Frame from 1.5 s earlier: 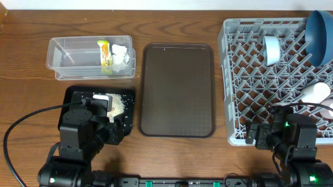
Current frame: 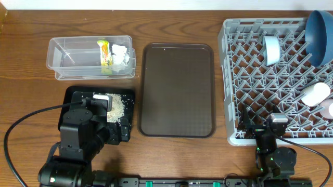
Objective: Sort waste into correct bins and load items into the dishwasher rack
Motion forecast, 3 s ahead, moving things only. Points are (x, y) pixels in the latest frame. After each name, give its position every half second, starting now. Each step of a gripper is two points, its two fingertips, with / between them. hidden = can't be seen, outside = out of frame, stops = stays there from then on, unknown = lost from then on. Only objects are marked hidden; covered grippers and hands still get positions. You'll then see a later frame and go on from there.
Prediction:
robot's left gripper: (103, 112)/(131, 116) (103, 112)/(131, 116) (103, 112)/(131, 116) (96, 117)/(124, 119) (101, 110)/(127, 112) (93, 107)/(120, 106) (93, 107)/(120, 106)

